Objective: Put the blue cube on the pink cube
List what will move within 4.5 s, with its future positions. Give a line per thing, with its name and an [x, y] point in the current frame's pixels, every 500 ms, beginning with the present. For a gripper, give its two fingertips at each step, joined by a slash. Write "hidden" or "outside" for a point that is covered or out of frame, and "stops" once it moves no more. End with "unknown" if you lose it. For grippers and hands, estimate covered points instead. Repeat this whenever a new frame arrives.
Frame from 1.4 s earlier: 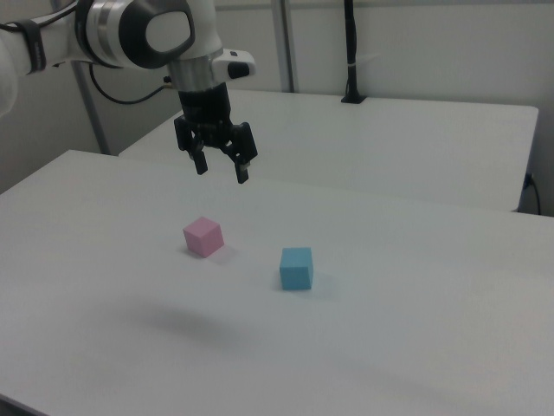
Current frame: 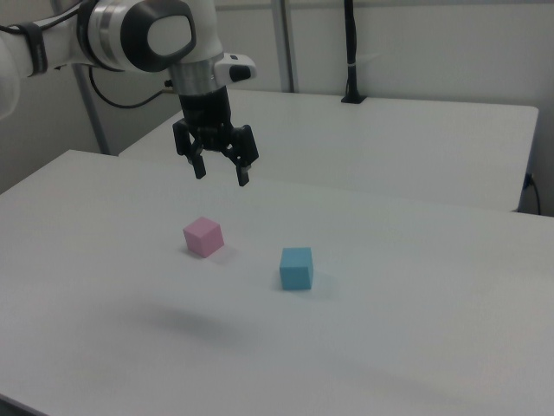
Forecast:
blue cube: [296, 269] [296, 269] [295, 269] [293, 269] [291, 269] [258, 234] [207, 213] [187, 210] [193, 213] [199, 215]
gripper: [245, 184]/[206, 178] [263, 196]/[222, 193] [302, 233]/[262, 231] [312, 258]/[272, 259] [311, 266]/[276, 265] [284, 242]/[263, 239] [203, 208]/[185, 204] [209, 208]/[191, 205] [212, 210]/[191, 209] [215, 207]/[185, 204]

